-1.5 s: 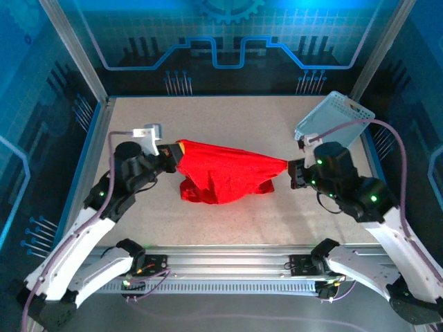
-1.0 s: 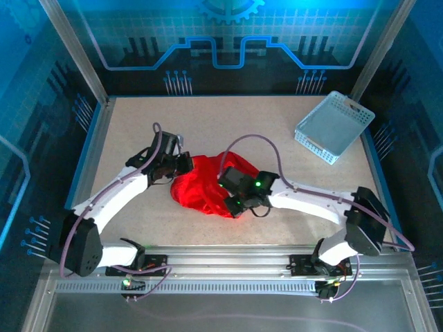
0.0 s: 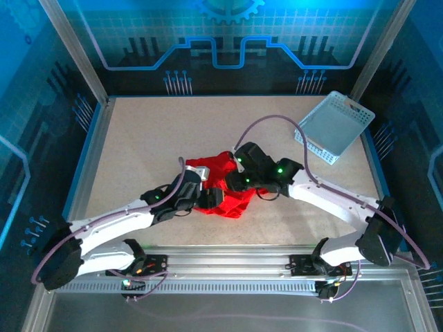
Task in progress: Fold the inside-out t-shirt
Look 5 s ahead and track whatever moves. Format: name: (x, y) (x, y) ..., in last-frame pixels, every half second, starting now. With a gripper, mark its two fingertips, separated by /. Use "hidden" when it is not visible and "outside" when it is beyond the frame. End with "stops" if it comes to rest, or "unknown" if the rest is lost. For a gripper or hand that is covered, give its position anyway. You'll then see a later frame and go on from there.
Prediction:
robot's left gripper: (208, 194)/(221, 194) (216, 193)/(225, 193) (212, 201)/(213, 201) (215, 200)/(215, 200) (216, 199)/(216, 199) (215, 197)/(219, 198) (204, 190)/(213, 191) (178, 182)/(190, 179) (177, 172)/(192, 168) (183, 173)/(192, 170) (189, 172)/(190, 172)
robot's right gripper: (229, 180)/(237, 177) (233, 187)/(243, 185) (225, 192)/(232, 189) (220, 195)/(227, 191) (229, 186)/(229, 186) (254, 175)/(255, 175) (239, 199)/(246, 196) (225, 203)/(232, 199) (232, 196)/(232, 196) (243, 189)/(243, 189) (258, 179)/(258, 179)

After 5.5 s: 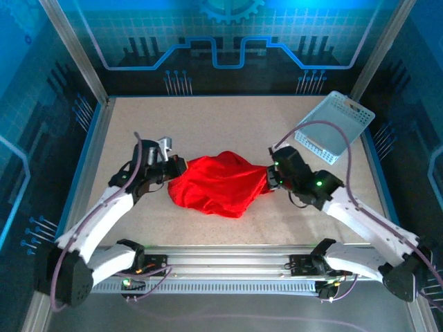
red t-shirt: (219, 183) (218, 143) (180, 155) (186, 193) (186, 195) stops
robot's left gripper: (185, 164)/(186, 163) (144, 104)/(144, 104) (134, 71)/(134, 71) (204, 127)/(205, 127) (198, 131)/(199, 131) (194, 171)/(213, 174) (221, 193)/(229, 195) (216, 184)/(222, 185) (221, 182)/(221, 182) (224, 190)/(225, 190) (228, 196)/(229, 197)
robot's right gripper: (272, 169)/(272, 169) (305, 119)/(306, 119) (280, 109)/(280, 109) (235, 167)/(236, 167) (240, 182)/(241, 182) (237, 171)/(237, 171) (232, 162)/(232, 162) (231, 162)/(232, 162) (232, 164)/(232, 164) (237, 161)/(237, 161) (241, 157)/(242, 157)

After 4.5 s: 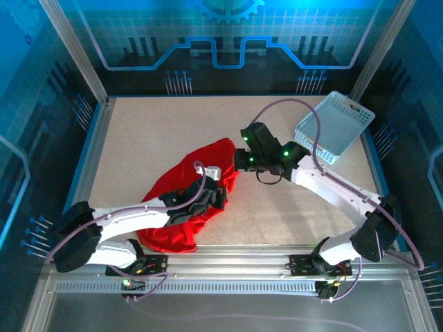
red t-shirt: (188, 196) (189, 195) (191, 195) (196, 195) (201, 195) (209, 194) (221, 193) (233, 192) (235, 192) stops
robot's left gripper: (224, 190)/(225, 190) (228, 196)/(229, 197) (208, 179)/(221, 181) (191, 163)/(208, 161) (184, 163)/(205, 160) (196, 167)/(196, 167) (204, 150)/(205, 150) (231, 192)/(248, 195) (196, 193)/(219, 195) (199, 202)/(220, 205) (204, 190)/(223, 192)
robot's right gripper: (237, 161)/(238, 161) (241, 157)/(242, 157) (250, 162)/(251, 162) (238, 187)/(238, 187) (286, 186)/(286, 186) (295, 171)/(295, 171) (302, 123)/(303, 123) (268, 168)/(287, 169) (239, 190)/(257, 186) (240, 192)/(243, 192) (259, 171)/(259, 171)

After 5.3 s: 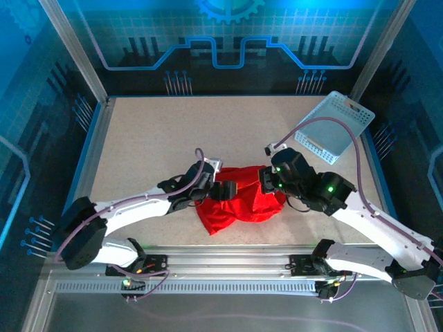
robot's left gripper: (217, 184)/(234, 187) (223, 182)/(239, 188) (212, 164)/(213, 164) (217, 191)/(217, 191) (206, 190)/(209, 189) (203, 190)/(208, 189) (200, 178)/(204, 177) (196, 184)/(212, 186) (207, 193)/(220, 198) (217, 190)/(218, 190) (212, 195)/(212, 195)
robot's right gripper: (262, 171)/(263, 171) (265, 170)/(265, 170) (271, 164)/(271, 164) (262, 162)/(263, 162) (235, 178)/(255, 168) (225, 187)/(235, 180) (229, 177)/(229, 176) (234, 181)/(235, 181) (229, 178)/(230, 178) (236, 175)/(236, 175) (236, 175)/(251, 169)

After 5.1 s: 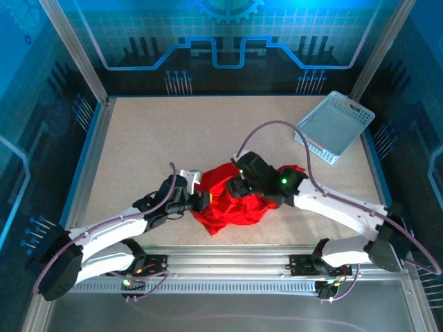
robot's left gripper: (211, 196)/(211, 196) (212, 192)/(213, 192) (207, 192)/(208, 192) (197, 187)/(209, 185) (208, 187)/(223, 194) (216, 182)/(228, 187) (224, 182)/(225, 182) (221, 182)/(222, 182) (225, 185)/(225, 186) (216, 179)/(220, 179) (197, 180)/(216, 184)
robot's right gripper: (232, 183)/(247, 176) (227, 202)/(238, 196) (232, 191)/(233, 191) (241, 190)/(242, 190) (232, 195)/(232, 194) (233, 197)/(233, 196) (249, 188)/(250, 187) (240, 194)/(254, 185) (229, 199)/(242, 191) (235, 193)/(236, 192) (232, 192)/(233, 192)

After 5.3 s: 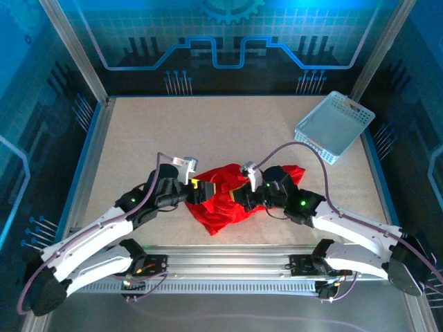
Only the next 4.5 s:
red t-shirt: (237, 193) (237, 193) (237, 193) (236, 193) (234, 192) (233, 192) (235, 192) (234, 193) (233, 194) (242, 178)
robot's left gripper: (202, 183)/(215, 186) (216, 186)/(225, 188) (223, 189)/(225, 189) (200, 183)/(200, 183) (166, 177)/(166, 177) (165, 176)/(165, 176) (165, 169)/(166, 169) (178, 183)/(179, 183) (167, 192)/(167, 192) (181, 189)/(182, 189)
robot's right gripper: (232, 192)/(232, 191) (230, 192)/(231, 192) (229, 192)/(230, 192) (230, 187)/(243, 179) (238, 184)/(253, 180) (240, 181)/(259, 178) (262, 154)/(263, 154) (262, 151)/(278, 148) (245, 179)/(258, 177) (268, 142)/(269, 142)

